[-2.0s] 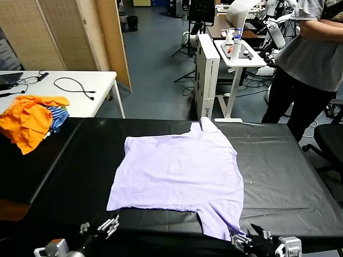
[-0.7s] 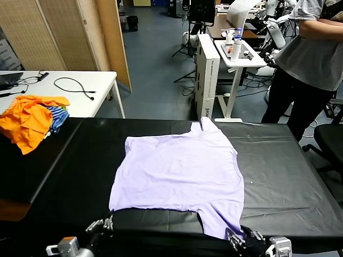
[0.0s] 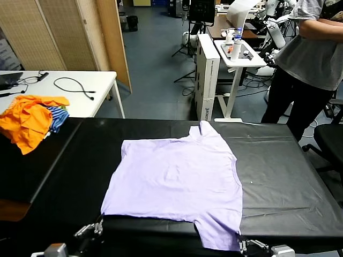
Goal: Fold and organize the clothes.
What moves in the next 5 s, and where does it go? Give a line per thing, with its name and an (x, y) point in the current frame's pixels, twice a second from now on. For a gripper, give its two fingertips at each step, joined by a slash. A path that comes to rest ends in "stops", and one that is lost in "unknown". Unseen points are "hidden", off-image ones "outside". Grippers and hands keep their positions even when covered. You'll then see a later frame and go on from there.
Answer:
lavender T-shirt: (179, 182) (179, 174) (179, 166) (178, 163) (176, 162) (175, 162) (175, 162) (175, 164) (173, 172) (170, 180) (170, 180)
robot's left gripper: (104, 211)/(106, 211) (106, 191)/(108, 190) (113, 171)/(115, 171) (112, 169)/(114, 169) (109, 168)/(115, 168) (100, 173)/(120, 172) (99, 181)/(120, 180) (109, 180)/(111, 180) (98, 194)/(100, 194) (82, 208)/(105, 206) (89, 179)/(111, 176)
robot's right gripper: (234, 219)/(232, 219) (237, 179)/(235, 179) (229, 163)/(227, 163) (220, 161)/(219, 161) (225, 163)/(214, 165) (240, 177)/(220, 181) (232, 183)/(225, 184) (232, 191)/(230, 191) (233, 201)/(230, 201) (242, 191)/(219, 197) (239, 151)/(218, 155)

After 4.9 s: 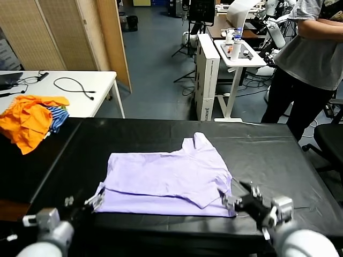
lavender T-shirt: (170, 180) (170, 180) (170, 180) (170, 180) (171, 180) (172, 180) (170, 180) (168, 182) (167, 188) (168, 191) (166, 195)
robot's left gripper: (85, 186)/(108, 184) (98, 160)/(116, 157) (105, 151)/(122, 148) (107, 153)/(124, 151) (108, 157)/(123, 156) (114, 157)/(119, 157) (117, 148)/(119, 147) (112, 150)/(113, 150) (110, 159)/(112, 159) (110, 169)/(112, 169) (105, 178)/(108, 178)
robot's right gripper: (239, 158)/(218, 162) (235, 141)/(216, 144) (230, 140)/(213, 143) (223, 141)/(207, 145) (217, 144)/(208, 146) (215, 145)/(213, 145) (218, 141)/(216, 141) (223, 150)/(221, 150) (227, 168)/(225, 169) (225, 188)/(224, 189) (227, 191)/(223, 193)

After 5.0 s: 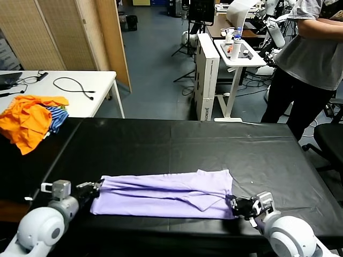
lavender T-shirt: (166, 195) (166, 195) (166, 195) (166, 195) (166, 195) (168, 190) (167, 190) (167, 190) (167, 190) (162, 189) (136, 185)
robot's left gripper: (105, 178)/(108, 178) (91, 176)/(112, 178) (101, 172)/(121, 171) (103, 175)/(122, 174) (108, 178)/(118, 178) (113, 172)/(115, 172) (101, 169)/(116, 169) (90, 177)/(110, 175) (95, 182)/(115, 179) (109, 181)/(111, 181) (85, 170)/(88, 171)
robot's right gripper: (227, 191)/(223, 193) (243, 176)/(222, 182) (244, 169)/(224, 169) (240, 170)/(221, 170) (230, 170)/(226, 170) (230, 168)/(229, 168) (245, 168)/(225, 169) (248, 170)/(227, 171) (247, 170)/(226, 171) (245, 171)/(225, 172) (243, 172)/(222, 173)

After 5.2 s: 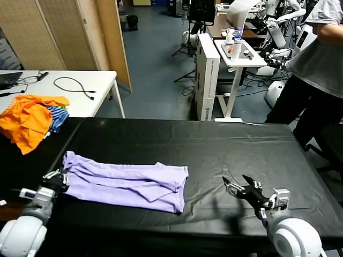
lavender T-shirt: (125, 184) (144, 185) (152, 185) (152, 186) stops
robot's left gripper: (70, 163)/(73, 164) (107, 165)/(110, 165) (151, 166)/(154, 166) (166, 171)/(169, 171) (164, 174)/(182, 176) (132, 165)/(153, 166) (125, 169)/(146, 170) (124, 171)/(146, 172) (123, 173)/(145, 173) (123, 175)/(145, 176) (122, 176)/(143, 176)
robot's right gripper: (243, 174)/(223, 175) (245, 174)/(223, 175) (245, 181)/(223, 183) (243, 181)/(221, 183) (231, 180)/(210, 184) (201, 174)/(182, 182) (173, 174)/(158, 193) (188, 180)/(173, 199) (198, 165)/(178, 175) (185, 162)/(166, 170) (193, 170)/(177, 176)

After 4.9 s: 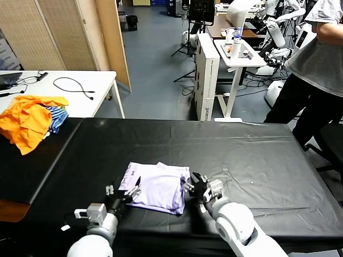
lavender T-shirt: (154, 187) (154, 187) (154, 187) (154, 187) (154, 187) (154, 187) (123, 182) (82, 171) (98, 171) (131, 179) (136, 181)
robot's left gripper: (123, 176)/(144, 176) (113, 169)/(134, 169) (116, 173)/(134, 171) (121, 176)/(137, 172) (122, 177)/(137, 172) (128, 175)/(133, 173) (110, 171)/(113, 170) (56, 152)/(59, 152) (96, 157)/(99, 157) (157, 169)/(165, 169) (133, 156)/(153, 156)
robot's right gripper: (193, 170)/(179, 176) (198, 158)/(178, 166) (223, 157)/(202, 162) (225, 160)/(203, 165) (224, 161)/(201, 167) (222, 162)/(200, 168) (221, 168)/(199, 174) (217, 172)/(195, 177) (218, 175)/(197, 180) (213, 178)/(192, 183) (191, 183)/(173, 185)

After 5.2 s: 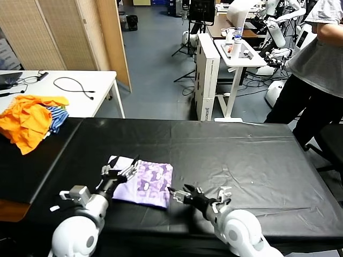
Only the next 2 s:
lavender T-shirt: (138, 182) (141, 182) (150, 182) stops
robot's left gripper: (124, 155)/(145, 155) (114, 158)/(135, 157) (109, 161)/(130, 159) (104, 159)/(125, 158) (95, 180)/(119, 180)
robot's right gripper: (187, 183)/(169, 184) (170, 184)/(163, 185) (184, 181)/(182, 181) (210, 174)/(191, 179) (234, 173)/(211, 179)

